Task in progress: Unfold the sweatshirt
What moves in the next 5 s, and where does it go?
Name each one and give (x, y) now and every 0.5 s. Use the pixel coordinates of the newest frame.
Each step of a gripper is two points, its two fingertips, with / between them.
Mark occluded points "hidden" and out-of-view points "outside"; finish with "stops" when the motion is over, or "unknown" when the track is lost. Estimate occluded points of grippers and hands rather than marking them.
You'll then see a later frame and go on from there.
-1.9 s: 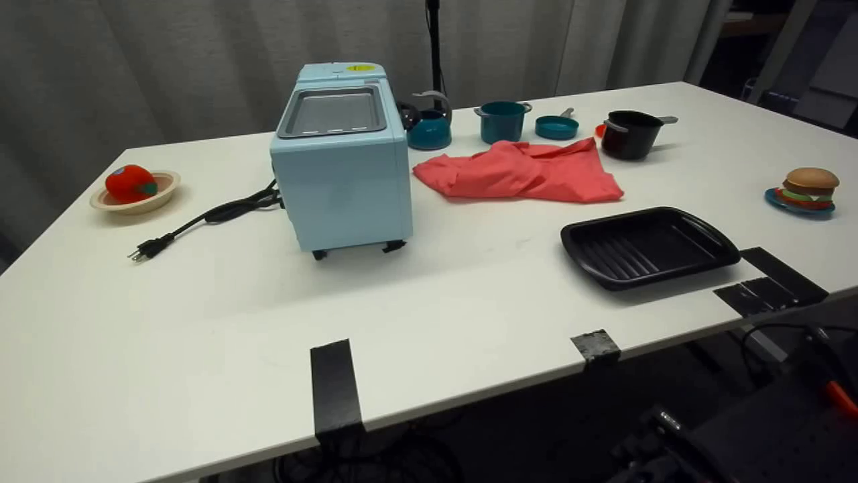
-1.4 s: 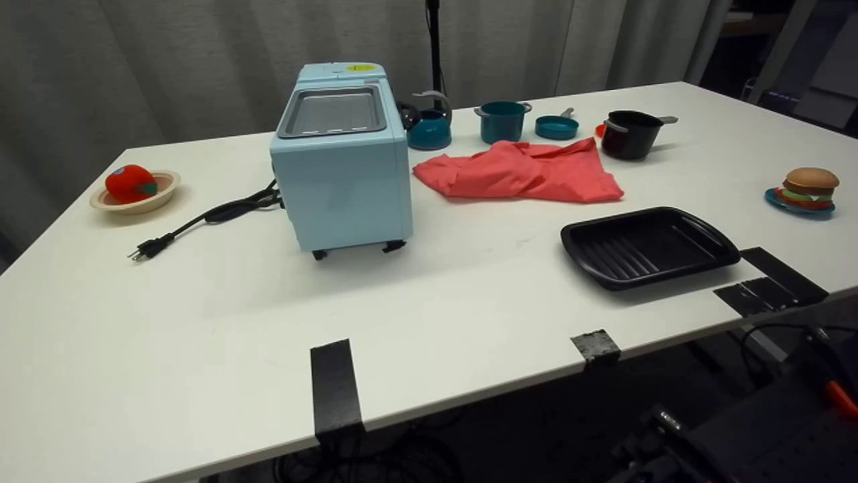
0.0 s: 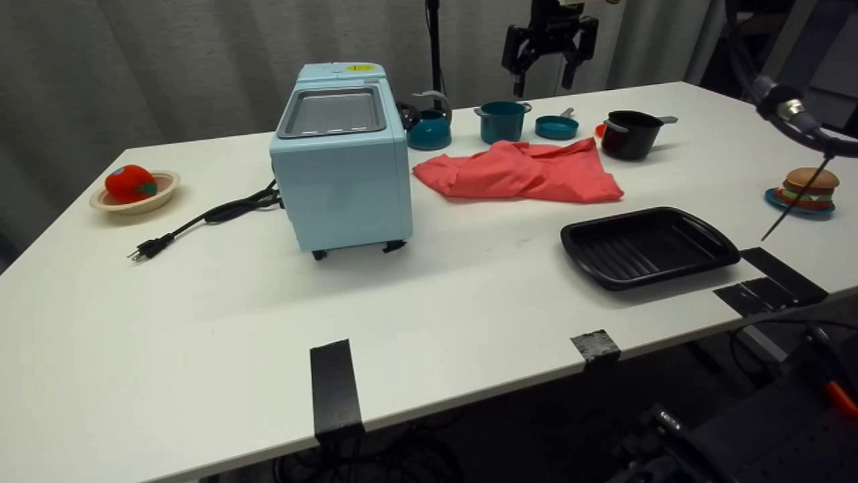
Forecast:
red sweatshirt: (523, 172) (523, 172) (523, 172) (523, 172) (523, 172) (523, 172) (523, 172) (497, 163) (471, 169) (480, 200) (480, 200)
gripper: (565, 87)/(521, 96) (566, 91)/(522, 100) (564, 128)/(523, 136) (544, 140)/(506, 146) (529, 147)/(491, 150) (510, 153)/(490, 153) (498, 150)/(496, 150) (463, 117)/(461, 117) (428, 116)/(426, 116) (487, 148)/(463, 148) (538, 133)/(498, 138)

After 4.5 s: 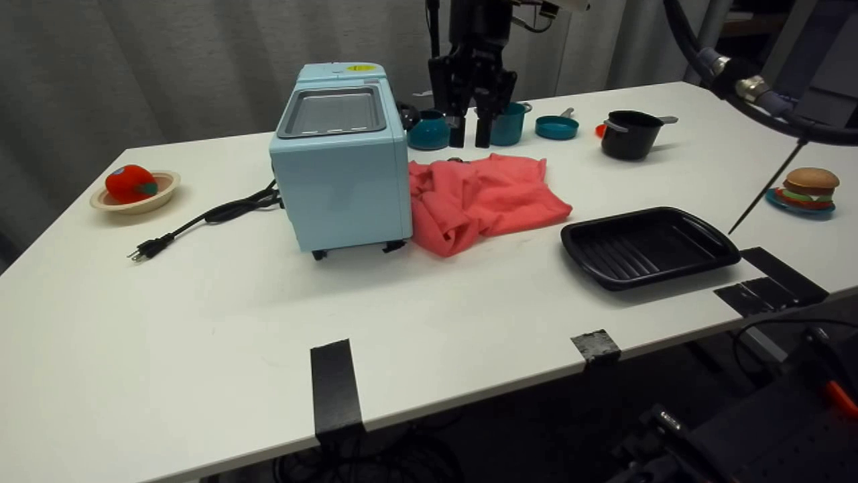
red sweatshirt: (480, 200) (480, 200) (480, 201) (480, 202) (480, 202) (482, 198) (484, 194) (485, 190) (481, 196) (509, 231) (534, 259)
gripper: (483, 147)/(460, 148) (535, 132)/(495, 138) (546, 158)/(507, 165) (537, 173)/(499, 178) (519, 180)/(494, 183) (502, 176)/(499, 177) (502, 165)/(501, 165) (493, 125)/(492, 124) (519, 139)/(517, 139) (655, 178)/(654, 177) (732, 164)/(729, 168)

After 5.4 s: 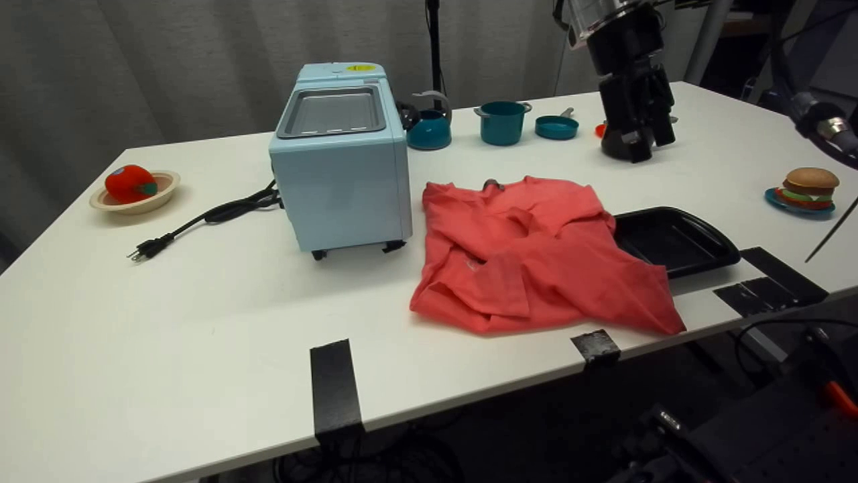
red sweatshirt: (534, 259) (534, 259) (534, 259) (534, 256) (546, 237) (541, 212) (537, 197) stops
gripper: (668, 143)/(646, 160) (587, 168)/(550, 186) (548, 195)/(505, 208) (557, 211)/(513, 220) (582, 201)/(538, 209) (584, 188)/(542, 194) (581, 176)/(541, 180) (583, 146)/(544, 149) (564, 113)/(523, 116) (518, 134)/(477, 133) (480, 177)/(437, 175)

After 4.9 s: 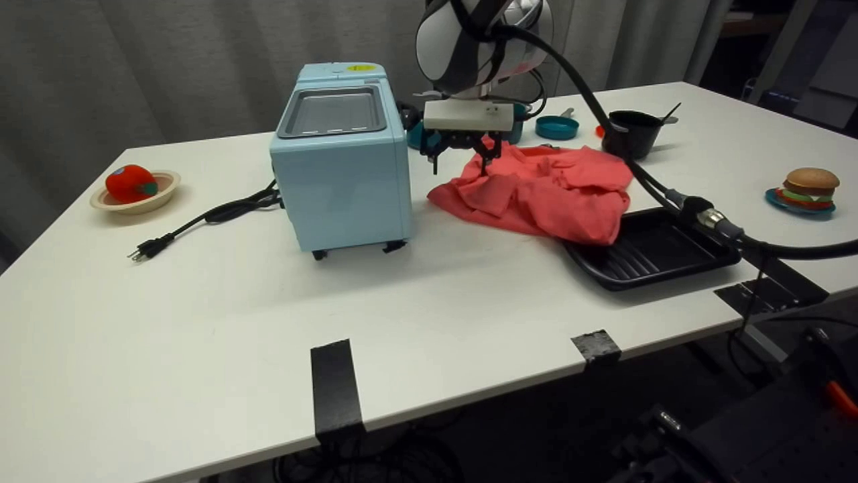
gripper: (480, 174)/(437, 172) (504, 173)/(460, 174) (515, 182)/(477, 185) (507, 201)/(494, 202) (487, 197)/(486, 197) (444, 186)/(442, 186) (446, 200)/(433, 199) (497, 181)/(451, 183) (549, 173)/(494, 178) (600, 189)/(541, 196) (639, 195)/(582, 206)

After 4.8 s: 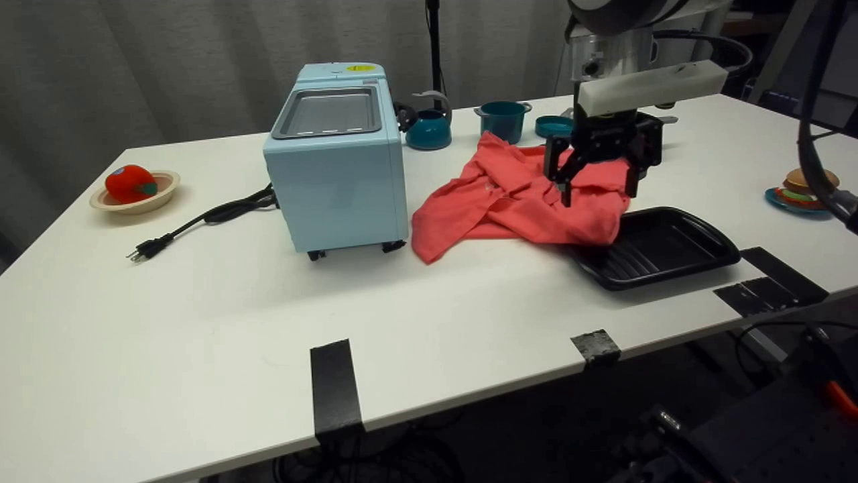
red sweatshirt: (527, 196) (527, 196) (527, 196) (527, 196) (525, 197) (521, 199) (528, 220) (548, 248) stops
gripper: (628, 195)/(569, 205) (635, 195)/(580, 204) (611, 207)/(569, 213) (583, 211)/(573, 212) (545, 189)/(541, 189) (518, 196)/(514, 196) (616, 230)/(613, 230) (697, 217)/(686, 228) (666, 140)/(636, 159) (650, 71)/(607, 93) (642, 26)/(591, 46)

